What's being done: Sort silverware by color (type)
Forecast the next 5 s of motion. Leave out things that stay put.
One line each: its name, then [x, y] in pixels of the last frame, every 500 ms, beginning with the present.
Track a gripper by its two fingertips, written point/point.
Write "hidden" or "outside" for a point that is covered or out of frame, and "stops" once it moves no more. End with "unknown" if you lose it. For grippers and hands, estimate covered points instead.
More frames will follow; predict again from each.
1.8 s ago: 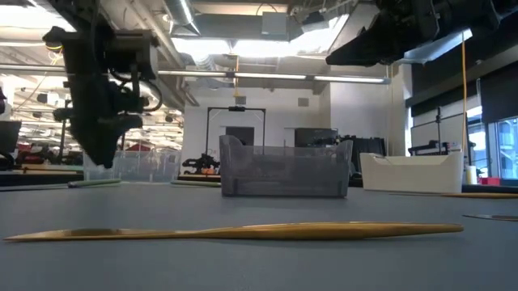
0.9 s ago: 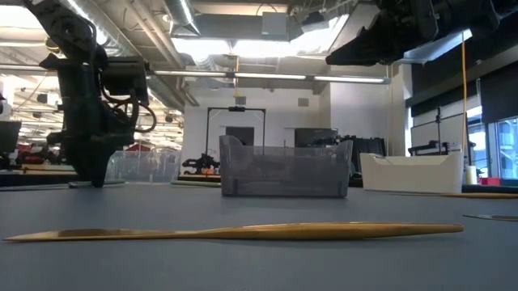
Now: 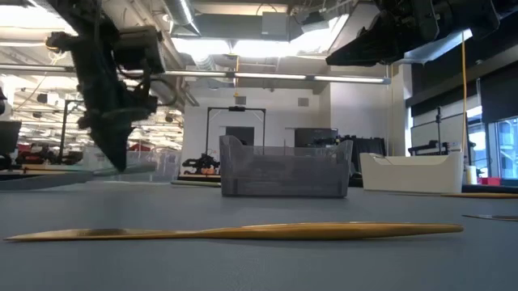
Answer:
green-handled knife: [78, 176] [113, 162] [87, 184] [91, 188] [93, 188] [100, 188] [108, 188] [109, 188] [109, 188] [111, 188] [114, 188]
robot's left gripper: [123, 168]/[124, 168] [151, 144]/[151, 144] [137, 178]/[138, 178] [133, 188]/[136, 189] [131, 195]/[132, 196] [144, 181]/[144, 182] [151, 172]/[151, 172] [150, 175]/[150, 176] [138, 191]/[139, 192] [137, 193]/[137, 194] [145, 176]/[144, 177]
robot's right gripper: [332, 58]/[327, 62] [333, 59]/[328, 63] [331, 56]/[327, 60] [331, 56]/[327, 60] [331, 56]/[327, 61] [332, 57]/[327, 61] [332, 57]/[327, 61] [329, 68]/[324, 71] [320, 69]/[316, 71] stops

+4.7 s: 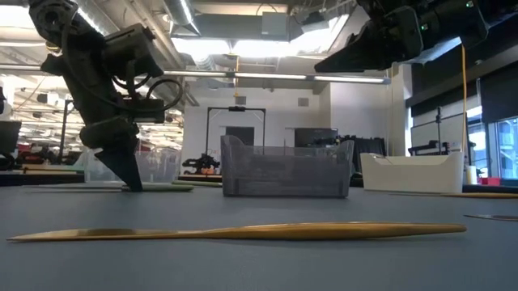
green-handled knife: [112, 188] [116, 188] [120, 188] [123, 188] [124, 188] [131, 186] [133, 184] [139, 157] [145, 130] [151, 116] [152, 125]
robot's left gripper: [137, 192]/[137, 192] [149, 165]/[149, 166] [147, 177]/[147, 177] [138, 174]/[138, 174] [127, 192]/[126, 194] [134, 189]/[133, 190] [133, 189]/[133, 189] [138, 168]/[138, 168] [151, 127]/[151, 127] [155, 113]/[155, 113] [156, 123]/[156, 123]

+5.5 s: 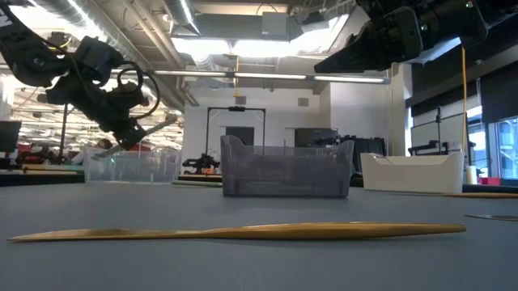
green-handled knife: [135, 138] [134, 150] [133, 162] [133, 167] stops
robot's left gripper: [139, 135]/[140, 136] [138, 135]/[141, 138] [186, 99]/[190, 98] [209, 137]/[212, 137] [218, 172]/[219, 174] [208, 183]/[210, 185] [206, 186]/[207, 187] [200, 180]/[200, 181] [199, 157]/[200, 158] [201, 173]/[203, 173] [205, 171]/[207, 171]
robot's right gripper: [319, 68]/[315, 70] [319, 68]/[315, 70] [319, 68]/[315, 70] [319, 68]/[316, 71] [323, 77]/[319, 80] stops

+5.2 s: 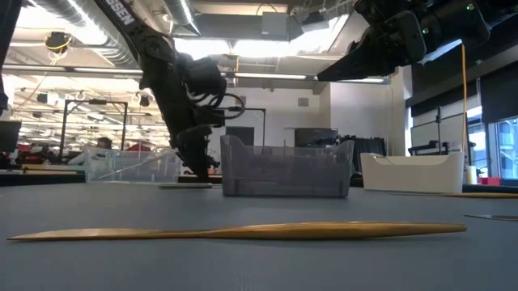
green-handled knife: [206, 186] [206, 186] [199, 183] [192, 180] [186, 176] [175, 183] [172, 184] [172, 184] [172, 184] [171, 182] [170, 180]
robot's left gripper: [204, 177]/[207, 178] [201, 190]/[203, 191] [200, 191]/[201, 191] [194, 184]/[195, 185] [195, 161]/[196, 162] [194, 126]/[195, 126] [192, 156]/[194, 157] [185, 176]/[186, 181] [185, 181]/[186, 186] [186, 184]/[186, 185] [188, 182]/[188, 182]

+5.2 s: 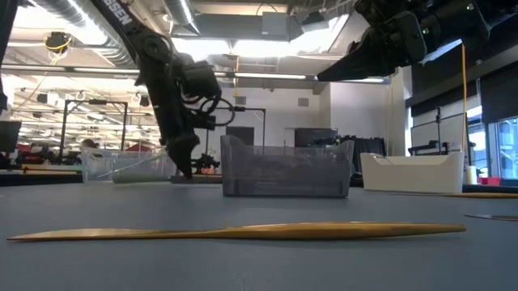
green-handled knife: [169, 179] [174, 146] [169, 124] [149, 136] [130, 163] stops
robot's left gripper: [190, 175]/[190, 175] [194, 149]/[194, 149] [188, 104]/[188, 104] [169, 124]/[169, 124] [149, 135]/[151, 137] [173, 104]/[177, 107] [194, 88]/[194, 90] [184, 72]/[180, 72] outside outside outside
robot's right gripper: [322, 76]/[318, 79] [322, 76]/[319, 79] [323, 77]/[319, 79] [311, 85]/[308, 85] [311, 85]/[308, 86] [310, 84]/[308, 84] [311, 82]/[308, 83] [345, 40]/[334, 41] outside [442, 13]/[407, 20] [442, 14]/[407, 22]

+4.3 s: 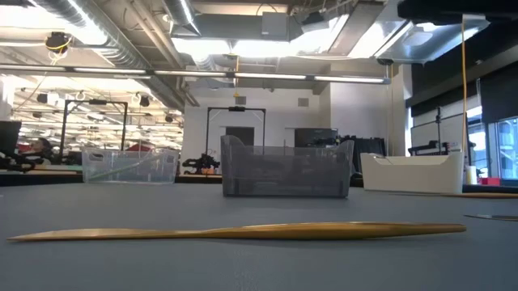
green-handled knife: hidden hidden hidden [24, 194] [28, 193] [35, 188] [40, 200] [40, 199] [40, 195] [31, 163] [102, 111]
robot's left gripper: outside outside outside outside outside outside outside outside outside outside [92, 111]/[95, 112]
robot's right gripper: [437, 2]/[403, 10] [442, 14]/[407, 22] [443, 16]/[408, 25] [443, 18]/[408, 26] [443, 18]/[408, 26] outside/[403, 0] outside/[394, 4] stops

